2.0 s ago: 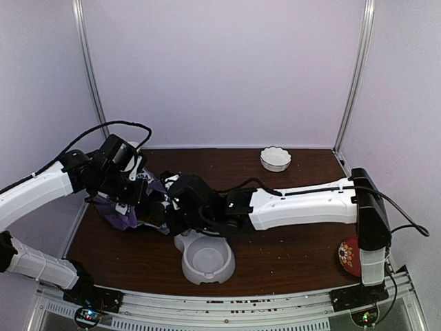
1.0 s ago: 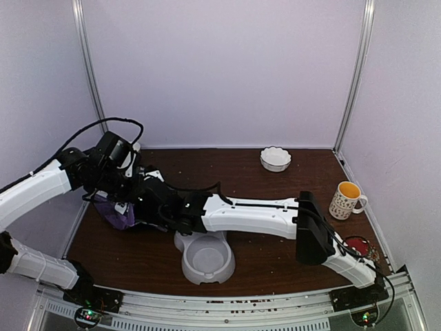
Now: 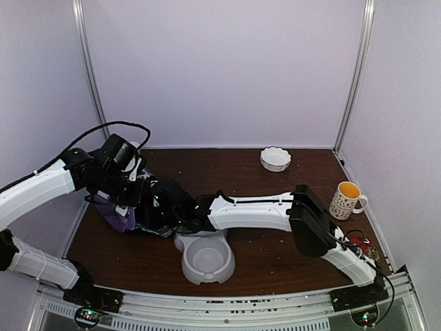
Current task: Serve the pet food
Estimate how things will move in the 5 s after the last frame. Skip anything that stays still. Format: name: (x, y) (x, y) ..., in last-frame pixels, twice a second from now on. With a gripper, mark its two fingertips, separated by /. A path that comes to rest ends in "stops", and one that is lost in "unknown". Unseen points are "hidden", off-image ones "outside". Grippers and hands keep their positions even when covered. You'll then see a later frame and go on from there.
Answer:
metal scoop: (136, 210) (141, 210) (149, 209) (156, 207) (160, 204) (164, 204) (167, 206) (167, 210) stops
robot's right gripper: (143, 215)/(146, 215) (141, 215)/(143, 216) (152, 213)/(155, 213) (158, 207)/(160, 207) (163, 203)/(165, 204) (166, 199)/(169, 200) (172, 210)/(175, 210) (174, 213)/(177, 214) (174, 213)/(177, 213) (175, 217)/(178, 218) (174, 212)/(176, 213)

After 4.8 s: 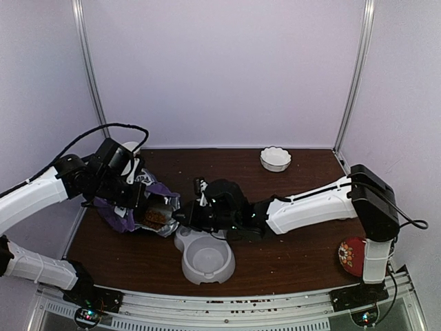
metal scoop: (166, 214) (168, 208) (175, 210) (187, 213) (200, 219) (218, 228) (227, 234) (229, 238) (231, 241) stops
robot's left gripper: (144, 200)/(145, 200) (142, 198)/(142, 198) (140, 199)/(140, 199) (136, 197)/(137, 197) (133, 195)/(134, 195) (130, 193)/(130, 194) (130, 193)/(130, 193) (128, 192)/(128, 192) stops
robot's right gripper: (174, 215)/(176, 216) (175, 209)/(177, 210) (184, 211)/(186, 212) (197, 215)/(199, 217) (211, 220)/(213, 221) (230, 231)/(232, 232) (238, 235)/(240, 236) (241, 241)/(243, 241) stops

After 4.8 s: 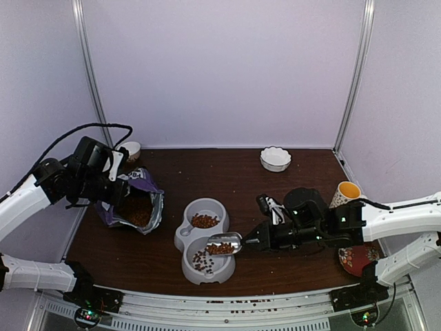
metal scoop: (232, 243) (233, 243) (235, 242) (237, 243) (232, 234) (206, 215) (175, 204) (154, 204) (139, 206) (135, 207) (134, 207)
robot's left gripper: (125, 191)/(126, 191) (125, 191)/(125, 191) (125, 191)/(125, 191) (125, 191)/(125, 191) (124, 191)/(125, 191) (130, 193)/(131, 193) (139, 190)/(139, 190) (139, 191)/(140, 191) (142, 192)/(142, 192) stops
robot's right gripper: (241, 244)/(244, 244) (242, 243)/(245, 244) (242, 242)/(245, 242) (242, 243)/(245, 243) (242, 240)/(245, 239) (213, 208)/(216, 207) (179, 205)/(182, 204) (157, 208)/(160, 207) (150, 207)/(153, 206) (150, 209)/(153, 208) (147, 212)/(150, 211)

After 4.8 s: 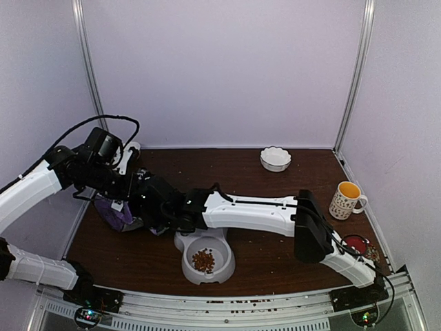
metal scoop: (134, 207) (134, 207) (137, 208) (141, 208) (145, 208) (149, 206) (152, 203) (156, 201) (162, 201) (165, 203) (162, 205)
robot's right gripper: (147, 211)/(150, 211) (143, 214)/(146, 214) (142, 215)/(145, 215) (145, 214)/(148, 215) (148, 212)/(150, 213) (152, 205)/(155, 207) (157, 202)/(159, 203) (162, 199)/(164, 200) (168, 200)/(170, 201) (173, 204)/(175, 205) (171, 208)/(173, 210)

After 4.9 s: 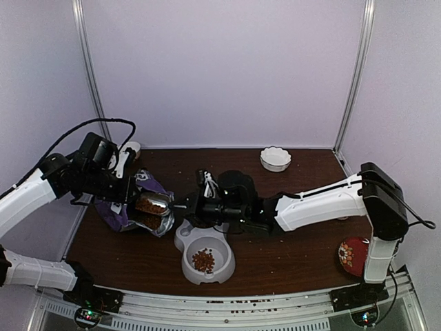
metal scoop: (163, 205) (161, 206) (163, 208) (169, 211) (177, 215) (185, 220) (196, 225) (214, 225) (227, 215) (225, 209) (225, 204)
robot's left gripper: (139, 194)/(139, 194) (136, 193)/(136, 193) (135, 193)/(135, 193) (134, 191)/(134, 192) (132, 190)/(132, 190) (130, 188)/(130, 188) (128, 187)/(128, 187) (125, 188)/(125, 188) stops
robot's right gripper: (170, 206)/(172, 207) (170, 208)/(171, 210) (174, 209)/(175, 210) (181, 211)/(182, 213) (190, 219)/(191, 221) (199, 222)/(200, 224) (209, 226)/(210, 228) (226, 229)/(227, 230) (240, 219)/(241, 220) (237, 211)/(238, 213) (235, 206)/(237, 207)

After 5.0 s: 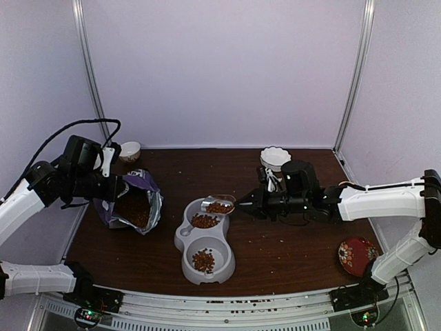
metal scoop: (225, 204) (228, 202) (230, 201) (234, 199) (236, 196) (235, 194) (232, 197) (218, 202) (175, 198) (154, 206) (144, 207)
robot's left gripper: (123, 187)/(123, 187) (122, 186)/(122, 186) (122, 186)/(122, 186) (122, 186)/(122, 186) (121, 186)/(121, 186) (121, 185)/(121, 185) (120, 185)/(121, 185) (121, 186)/(121, 186) (130, 185)/(131, 185) (138, 186)/(138, 186) (141, 189)/(142, 189)
robot's right gripper: (235, 205)/(237, 206) (235, 202)/(237, 203) (239, 201)/(241, 202) (241, 199)/(243, 199) (242, 195)/(244, 196) (243, 192)/(245, 192) (232, 198)/(235, 197) (223, 202)/(226, 201) (180, 196)/(183, 195) (158, 208)/(161, 207) (155, 211)/(158, 210)

